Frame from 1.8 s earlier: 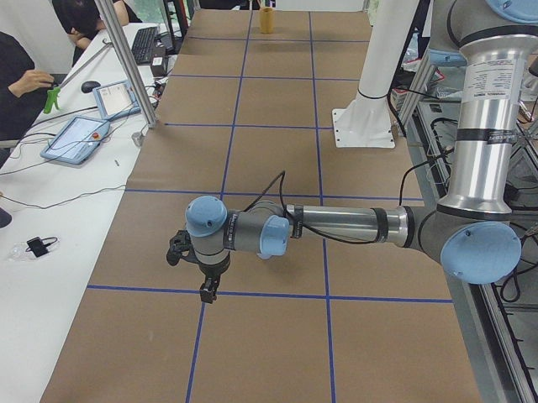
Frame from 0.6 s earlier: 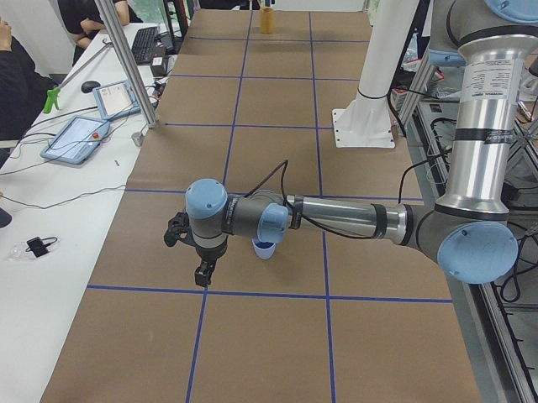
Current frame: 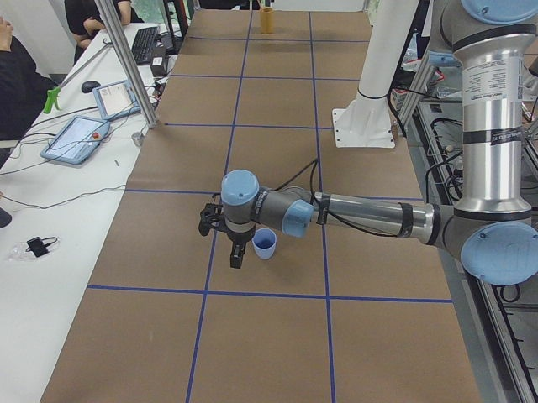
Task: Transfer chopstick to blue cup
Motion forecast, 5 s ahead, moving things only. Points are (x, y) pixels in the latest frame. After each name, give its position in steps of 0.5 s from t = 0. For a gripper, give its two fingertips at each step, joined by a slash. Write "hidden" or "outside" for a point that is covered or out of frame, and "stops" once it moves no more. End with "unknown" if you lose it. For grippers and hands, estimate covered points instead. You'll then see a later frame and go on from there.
blue cup: (264, 243) (264, 243) (264, 243) (263, 236) (262, 226) (259, 204) (250, 148) (244, 111) (246, 113) (248, 115) (249, 117)
robot's left gripper: (237, 264)/(244, 238) (258, 257)/(261, 232) (257, 261)/(259, 237) (262, 260)/(265, 237) (265, 252)/(265, 246) (253, 211)/(253, 210) (238, 138)/(238, 137) (246, 112)/(245, 112) (247, 116)/(246, 115) (251, 119)/(250, 116) (249, 112)/(245, 100)

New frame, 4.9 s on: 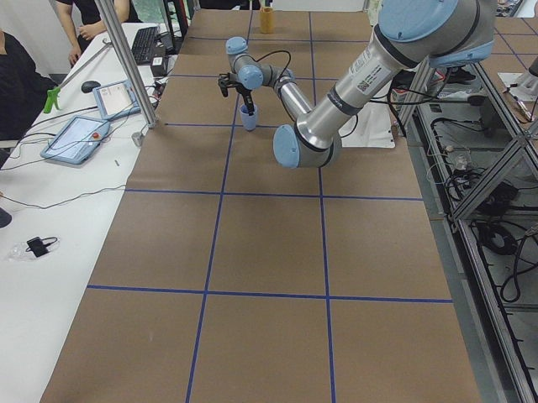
robot's right gripper: (275, 4)/outside (274, 1)/outside (271, 1)/outside (272, 3)/outside (271, 4)/outside (270, 8)/(260, 4) (270, 10)/(261, 6) (269, 10)/(263, 8) (267, 10)/(264, 8) stops

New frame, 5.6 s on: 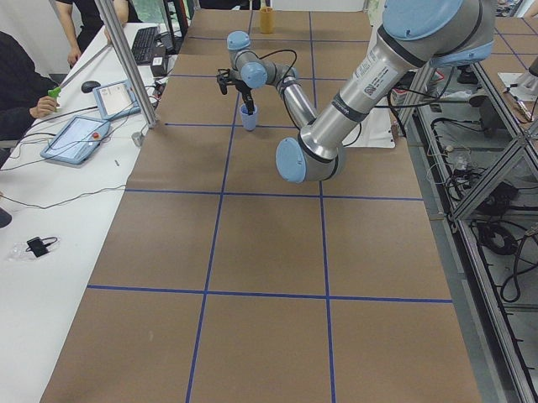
pink chopstick: hidden hidden hidden hidden hidden (250, 31) (248, 45) (246, 65) (246, 81) (246, 93) (246, 100)
robot's left gripper: (250, 115)/(245, 100) (251, 117)/(246, 103) (252, 119)/(247, 104) (241, 119)/(239, 103) (221, 141)/(224, 124) (202, 172)/(209, 154) (182, 202)/(194, 181) (179, 212)/(192, 191) (179, 216)/(192, 195) stops
robot's right gripper: outside outside outside outside outside (242, 6)/(242, 6) (245, 28)/(246, 27) (243, 47)/(243, 46) (234, 63)/(234, 62) (238, 76)/(238, 74) (240, 84)/(240, 83)

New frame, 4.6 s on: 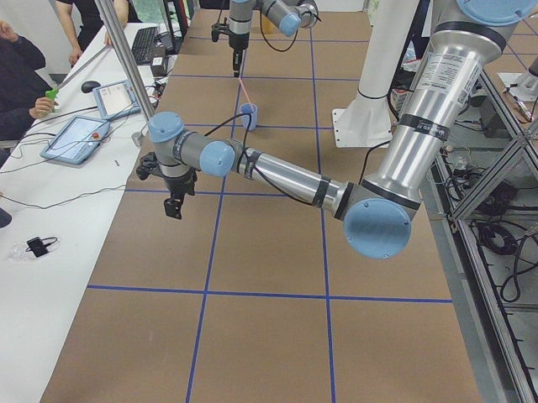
pink chopstick: (246, 95) (246, 101) (245, 105) (242, 107) stops
robot's left gripper: (179, 217)/(191, 196) (179, 218)/(191, 197) (179, 219)/(191, 197) (179, 219)/(191, 197) (178, 221)/(190, 199) (184, 234)/(197, 211) (184, 249)/(198, 225) (179, 258)/(193, 231) (195, 281)/(206, 251) (206, 296)/(215, 265) (208, 301)/(217, 270)
robot's right gripper: (239, 77)/(239, 76) (240, 85)/(241, 84) (242, 90)/(242, 87) (239, 89)/(240, 80) (228, 70)/(231, 61) (230, 41)/(232, 33) (247, 23)/(248, 15) (265, 10)/(264, 1) (268, 8)/outside stops

